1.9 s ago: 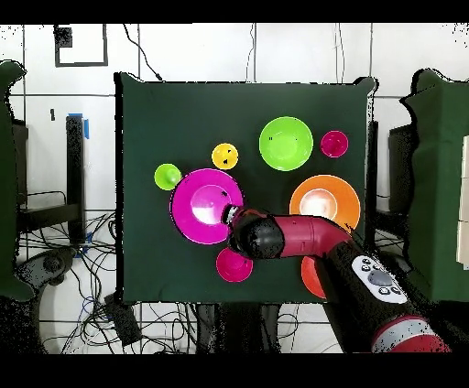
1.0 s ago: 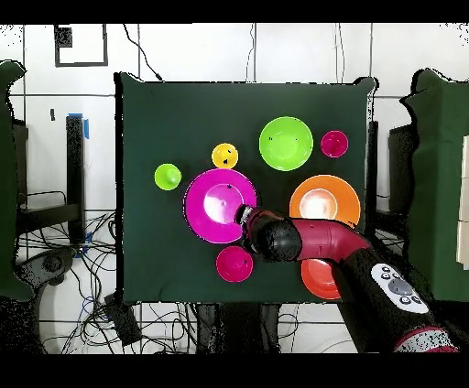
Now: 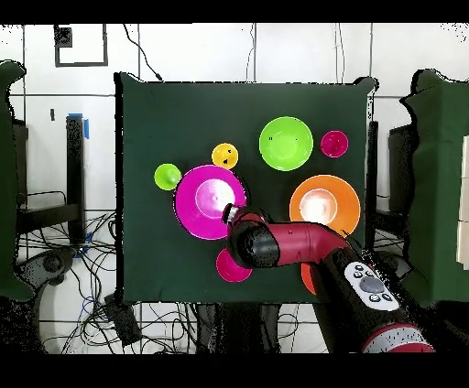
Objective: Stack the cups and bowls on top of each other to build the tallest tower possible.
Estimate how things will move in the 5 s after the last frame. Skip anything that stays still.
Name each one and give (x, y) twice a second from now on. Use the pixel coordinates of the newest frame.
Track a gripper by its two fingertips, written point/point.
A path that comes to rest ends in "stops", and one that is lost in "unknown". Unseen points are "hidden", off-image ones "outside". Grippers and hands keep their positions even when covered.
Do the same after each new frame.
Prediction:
large magenta bowl: (210, 202) (211, 202) (211, 203) (214, 199) (219, 200) (227, 204) (226, 204) (222, 202) (215, 201) (214, 201) (212, 204)
gripper: (241, 206)/(241, 206) (242, 207)/(242, 207) (242, 208)/(242, 208) (237, 209)/(247, 212) (232, 219)/(245, 223) (232, 225)/(245, 229) (233, 228)/(246, 232) (223, 229)/(237, 233) (212, 229)/(226, 233) (213, 230)/(226, 235) (219, 234)/(233, 238)

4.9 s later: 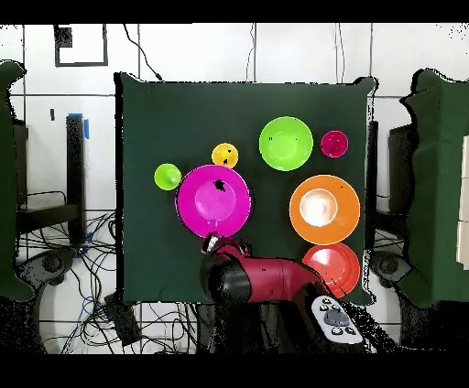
large magenta bowl: (214, 201) (204, 216) (214, 214) (220, 213) stops
gripper: (218, 232)/(232, 237) (223, 241)/(236, 246) (227, 245)/(240, 250) (231, 244)/(244, 251) (229, 244)/(242, 252) (234, 242)/(246, 251) (242, 251)/(254, 259) (246, 258)/(258, 265) (251, 259)/(263, 266) (266, 260)/(278, 267) (273, 258)/(284, 265)

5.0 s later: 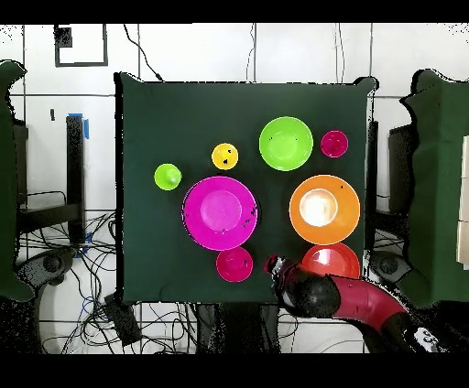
gripper: (273, 258)/(284, 265) (269, 257)/(281, 263) (262, 252)/(274, 257) (254, 251)/(266, 255) (253, 245)/(265, 249) (251, 243)/(264, 247) (248, 244)/(261, 248) (244, 241)/(256, 245) (242, 240)/(254, 245) stops

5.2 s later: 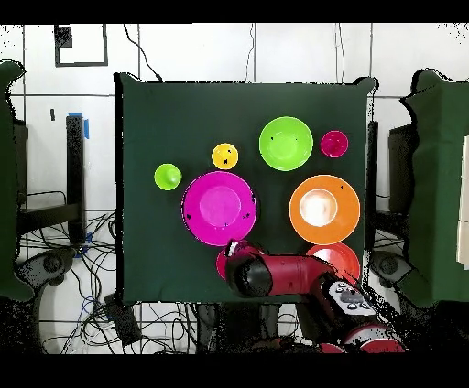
gripper: (237, 241)/(250, 245) (233, 238)/(246, 243) (230, 239)/(243, 244) (251, 244)/(263, 250) (271, 245)/(282, 253) (272, 241)/(283, 248) (273, 230)/(285, 237) (273, 222)/(285, 229) (275, 203)/(287, 209) (273, 187)/(286, 194) (269, 179)/(281, 185)

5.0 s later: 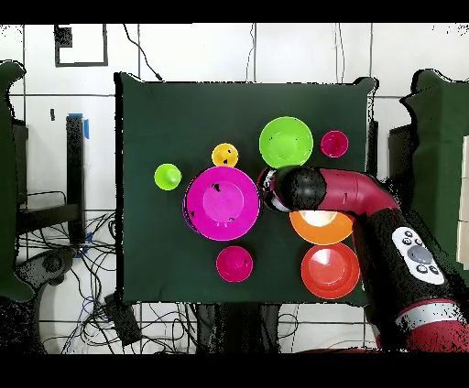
large magenta bowl: (222, 204) (222, 204) (218, 206) (216, 207) (215, 208) (214, 209) (213, 210) (211, 213) stops
gripper: (269, 179)/(282, 185) (253, 174)/(266, 179) (241, 171)/(255, 176) (239, 172)/(253, 177) (239, 173)/(253, 178) (237, 174)/(251, 179) (234, 174)/(248, 179) (228, 175)/(242, 179) (230, 176)/(244, 180) (255, 177)/(268, 183) (269, 185)/(282, 191)

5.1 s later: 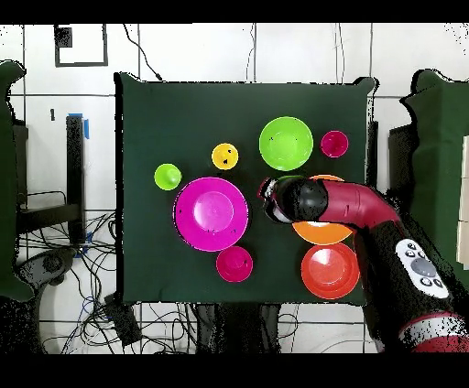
gripper: (270, 187)/(282, 194) (266, 216)/(279, 222) (267, 231)/(280, 237) (269, 230)/(282, 237) (269, 226)/(282, 233) (271, 213)/(284, 219) (270, 200)/(282, 206) (264, 188)/(276, 194) (260, 176)/(272, 182) (259, 160)/(271, 166) (257, 143)/(270, 149)

